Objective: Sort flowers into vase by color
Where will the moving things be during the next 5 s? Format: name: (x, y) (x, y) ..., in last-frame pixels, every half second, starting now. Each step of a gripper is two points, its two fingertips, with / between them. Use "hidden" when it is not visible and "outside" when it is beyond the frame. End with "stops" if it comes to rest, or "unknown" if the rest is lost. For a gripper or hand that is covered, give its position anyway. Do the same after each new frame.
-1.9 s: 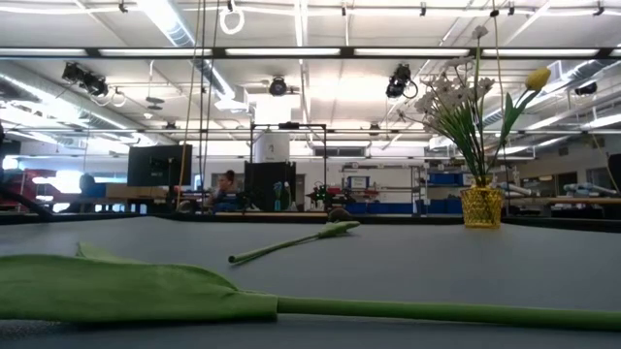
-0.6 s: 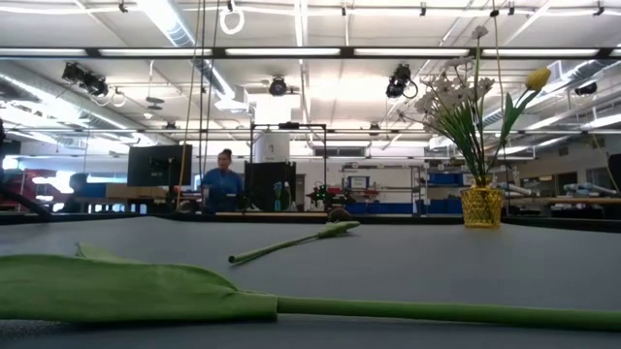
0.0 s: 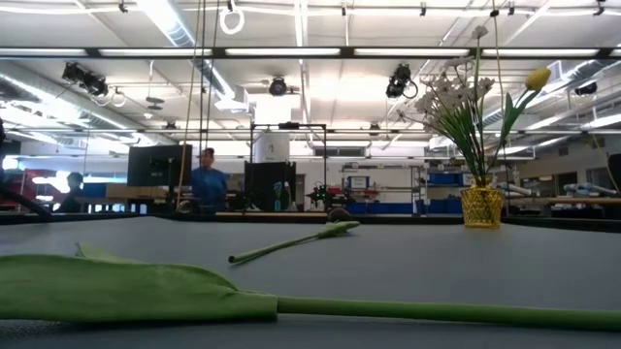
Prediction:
artificial tulip with green stem: (301, 239) (301, 239) (301, 239) (301, 239) (301, 239) (301, 239) (301, 239) (295, 237) (290, 235) (283, 217) (271, 139)
robot's left gripper: outside outside (327, 34)/(341, 13) (328, 77)/(347, 50) (290, 103)/(308, 81) (254, 146)/(269, 132) (251, 165)/(269, 153) (302, 193)/(323, 184) (315, 229)/(336, 225) (318, 242)/(321, 242) (326, 163)/(326, 162)

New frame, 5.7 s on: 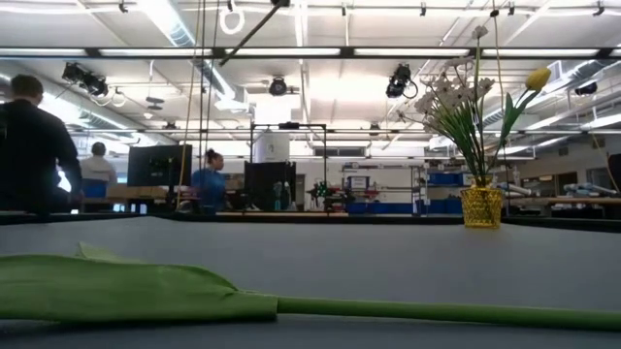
artificial tulip with green stem: (255, 29) (271, 31) (284, 33) hidden hidden hidden hidden hidden hidden hidden hidden
robot's left gripper: outside outside outside outside outside (346, 11)/outside (345, 18)/outside (345, 22)/outside (342, 30)/(352, 7) (335, 35)/(344, 11) (331, 40)/(340, 15)

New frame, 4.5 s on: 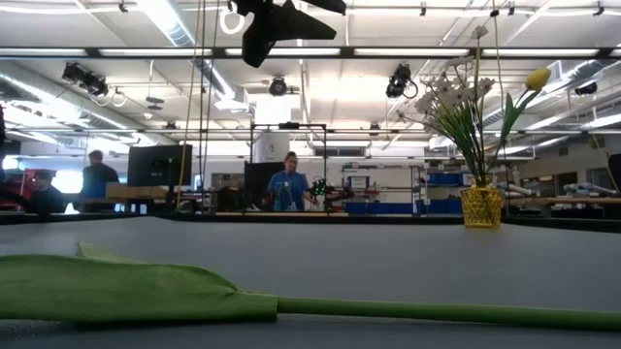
artificial tulip with broad green leaves: (233, 299) (233, 299) (233, 299) (233, 299) (233, 299) (223, 307) (222, 247) (246, 139) (285, 29) (292, 6) (289, 6)
robot's left gripper: (335, 35)/(344, 11) (331, 40)/(340, 15) (299, 35)/(306, 9) (226, 11)/outside (202, 122)/(159, 83) (132, 300)/(34, 319) (105, 314)/(100, 317) (255, 69)/(252, 70) outside outside outside

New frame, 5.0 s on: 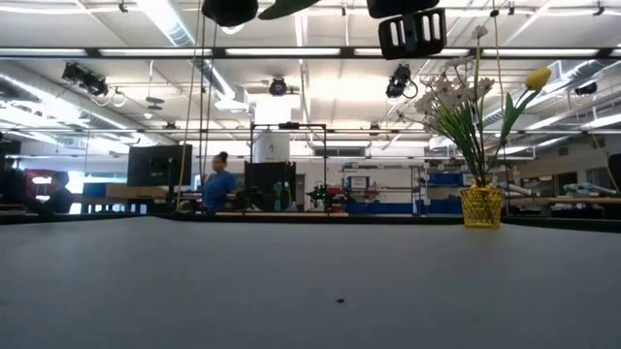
artificial tulip with broad green leaves: (289, 6) (293, 9) (412, 12) (585, 15) hidden hidden hidden hidden hidden hidden hidden
robot's left gripper: outside outside outside outside outside outside outside (315, 0)/outside outside outside outside

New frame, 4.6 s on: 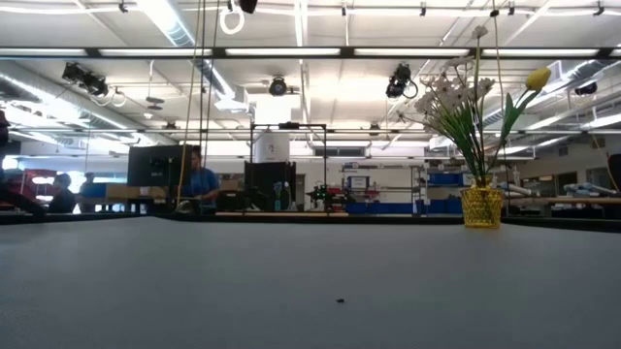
robot's left gripper: outside outside outside outside (233, 3)/outside (203, 62)/(202, 58) (190, 53)/(190, 52) (190, 60)/(190, 60) (185, 72)/(185, 72) (187, 94)/(187, 94) (184, 95)/(184, 95)
robot's right gripper: outside outside outside outside outside outside outside outside outside (523, 13)/(523, 13) (504, 38)/(504, 38)

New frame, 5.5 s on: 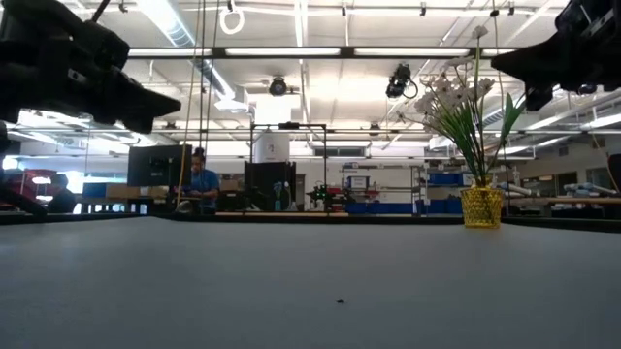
robot's left gripper: (180, 103)/(179, 102) (175, 93)/(175, 93) (164, 110)/(164, 110) (159, 115)/(158, 114) (156, 106)/(154, 105) (155, 82)/(153, 81) stops
robot's right gripper: (493, 62)/(493, 62) (491, 71)/(491, 71) (492, 87)/(491, 88) (494, 97)/(492, 100) (494, 96)/(491, 99) (490, 82)/(487, 86) stops

